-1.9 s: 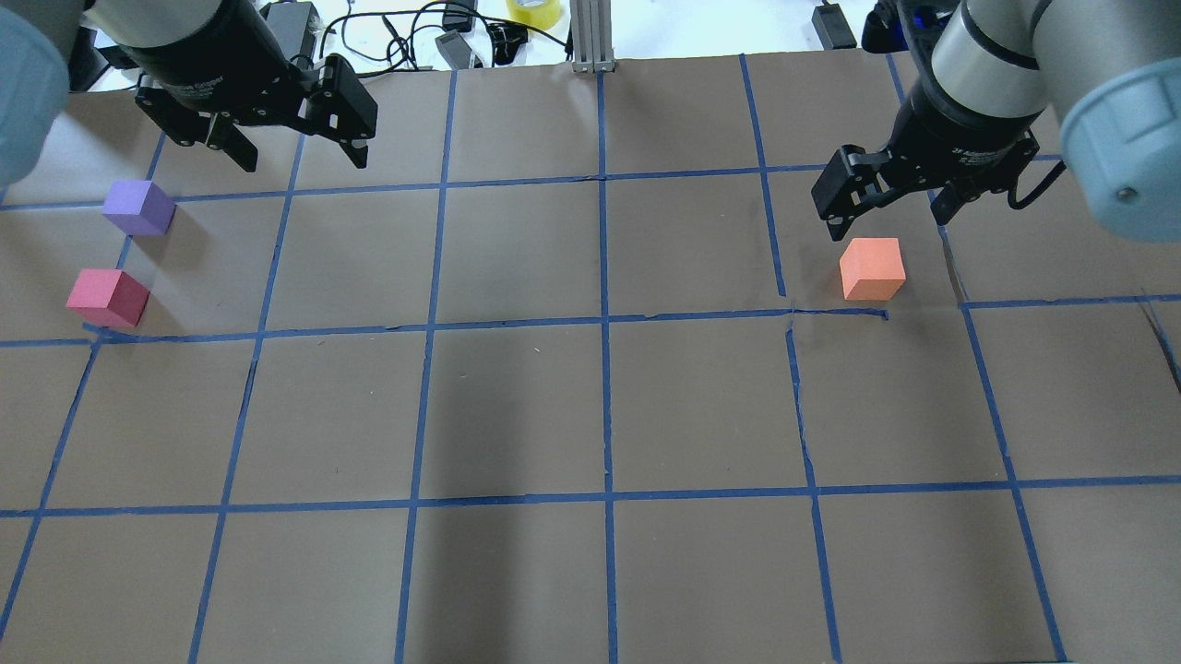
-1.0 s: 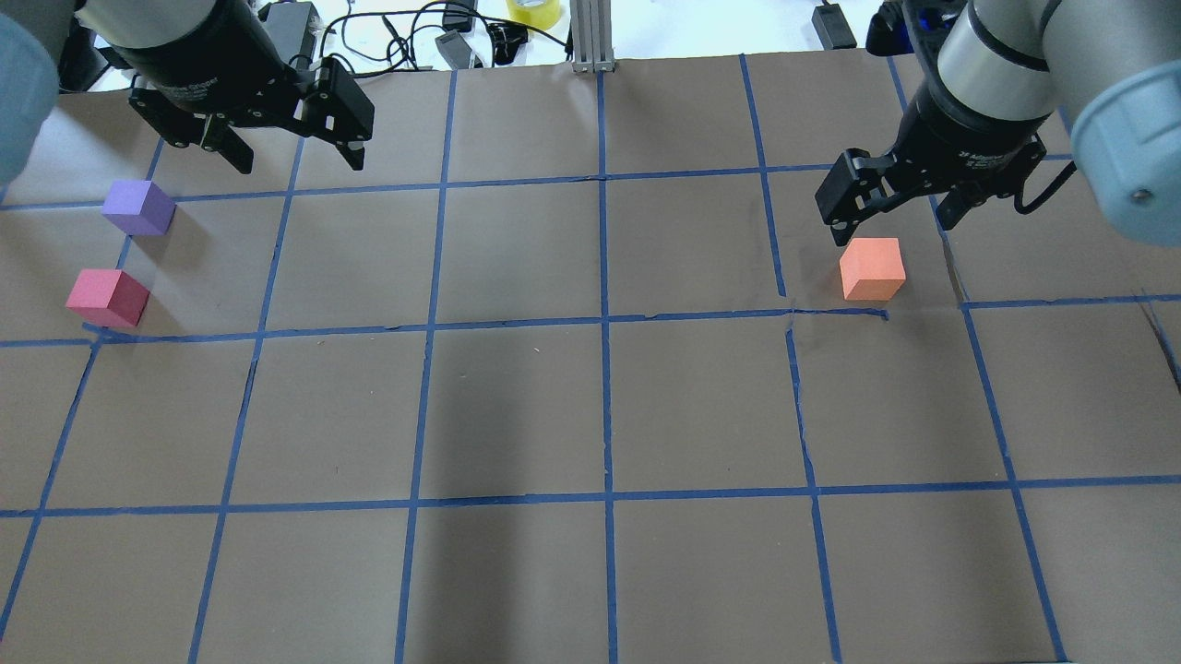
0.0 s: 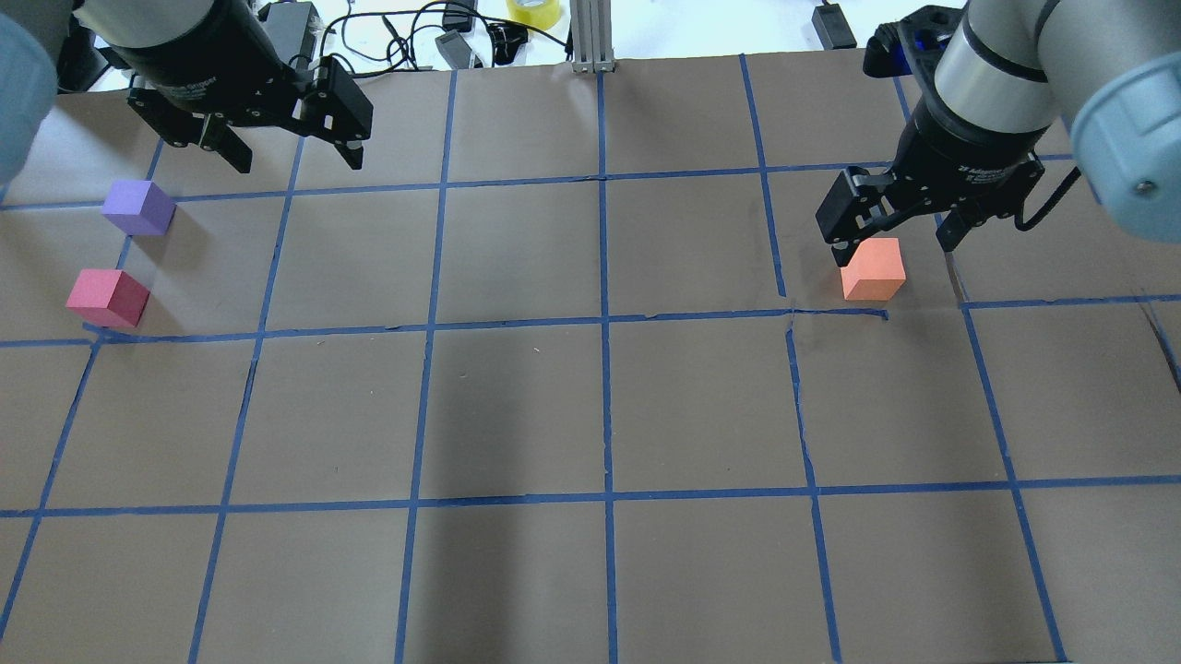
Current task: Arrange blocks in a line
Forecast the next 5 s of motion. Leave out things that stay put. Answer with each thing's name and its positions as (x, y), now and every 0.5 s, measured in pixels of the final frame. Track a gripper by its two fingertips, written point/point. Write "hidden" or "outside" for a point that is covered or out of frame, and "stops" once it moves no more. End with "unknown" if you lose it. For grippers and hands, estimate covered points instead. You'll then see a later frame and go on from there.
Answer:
orange cube: (871, 269) (871, 269) (871, 269) (871, 269) (871, 269) (877, 272) (885, 260) (869, 238) (787, 222) (639, 230) (588, 252)
robot's right gripper: (846, 253)/(942, 240) (874, 217)/(966, 207) (871, 216)/(950, 209) (855, 221)/(922, 212) (848, 242)/(911, 234) (853, 266)/(914, 258) (864, 272)/(901, 268) (842, 237)/(883, 236) (726, 214)/(767, 215) (612, 225)/(651, 224) (572, 251)/(609, 250)

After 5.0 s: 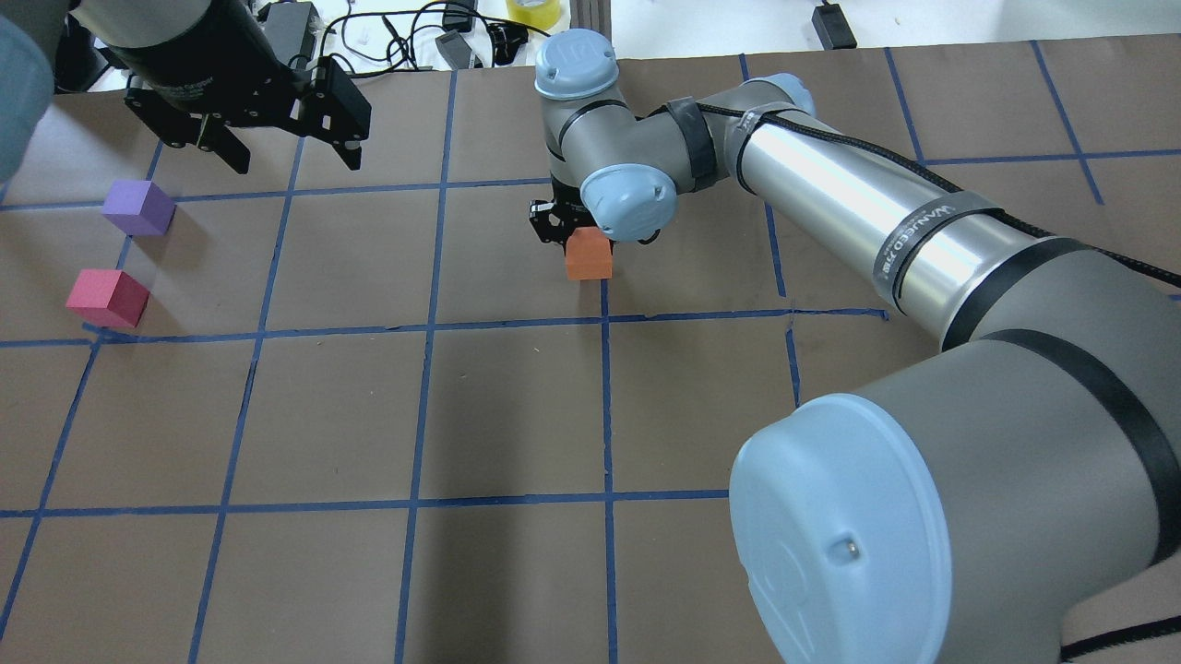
orange cube: (589, 251) (575, 264) stops
robot's left gripper: (253, 166)/(355, 160) (254, 168)/(355, 162) (254, 168)/(355, 161) (260, 170)/(360, 165) (282, 193)/(378, 190) (313, 214)/(402, 205) (391, 208)/(466, 199) (464, 194)/(532, 191) (517, 206)/(582, 204) (535, 237)/(598, 233) (540, 256)/(602, 252)
robot's right gripper: (573, 250)/(610, 249) (559, 266)/(596, 265) (544, 254)/(598, 253) (543, 230)/(607, 232) (609, 178)/(684, 182) (702, 166)/(788, 168) (747, 218)/(838, 221) (745, 192)/(836, 197) (761, 204)/(856, 200) (781, 196)/(877, 191) (798, 207)/(895, 198)

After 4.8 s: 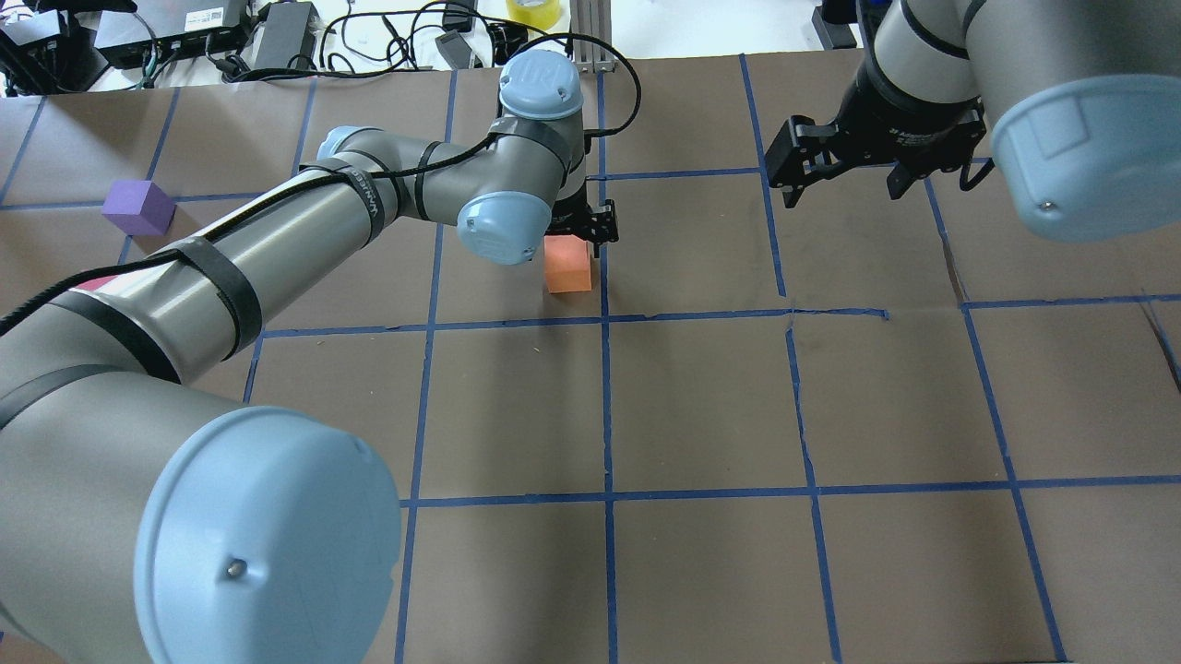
orange cube: (567, 262) (567, 262) (560, 255) (497, 229) (357, 211) (195, 211) (108, 210) (97, 219) (98, 229) (107, 234) (118, 241)
robot's left gripper: (537, 253)/(599, 249) (544, 258)/(600, 255) (554, 255)/(588, 252) (489, 225)/(523, 220) (356, 206)/(389, 202) (181, 211)/(213, 212) (98, 206)/(132, 207) (94, 219)/(128, 218) (91, 230)/(124, 229) (100, 234)/(132, 234) (112, 241)/(143, 241)
robot's right gripper: (792, 198)/(888, 191) (820, 239)/(919, 231) (834, 246)/(934, 235) stops

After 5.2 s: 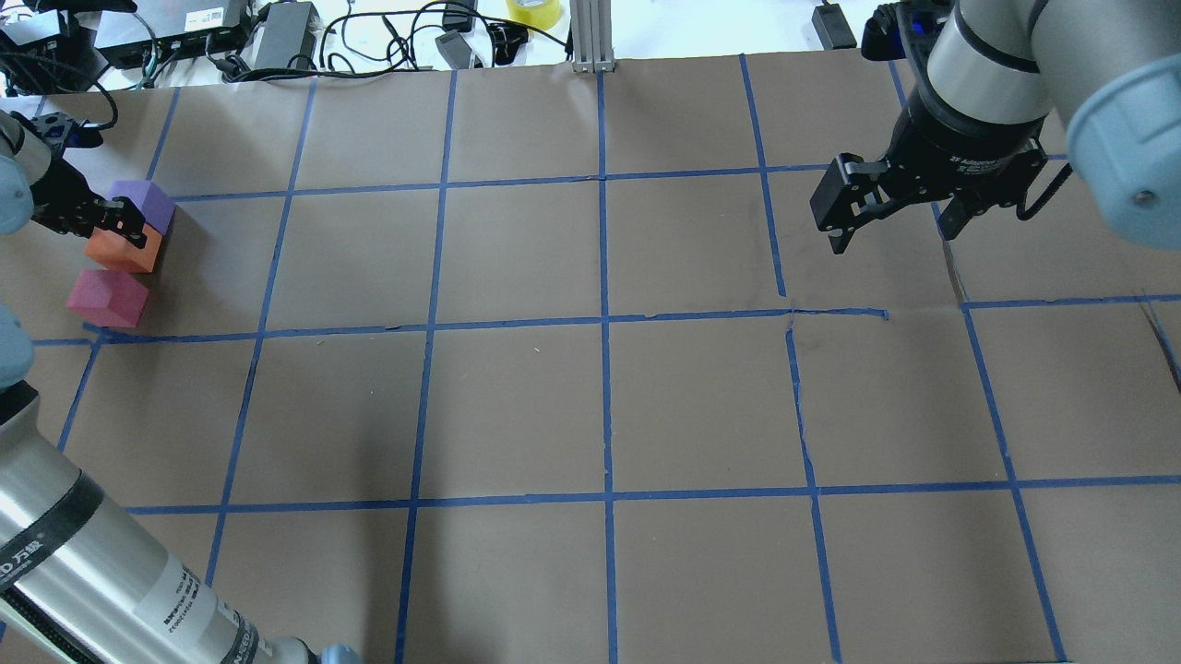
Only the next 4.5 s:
robot's left gripper: (118, 246)/(149, 246) (125, 252)/(155, 252) (121, 251)/(152, 250) (122, 253)/(153, 253) (94, 244)/(152, 244) (41, 212)/(106, 212) outside/(32, 216) outside/(60, 227) (141, 196)/(235, 185) (243, 166)/(340, 163)

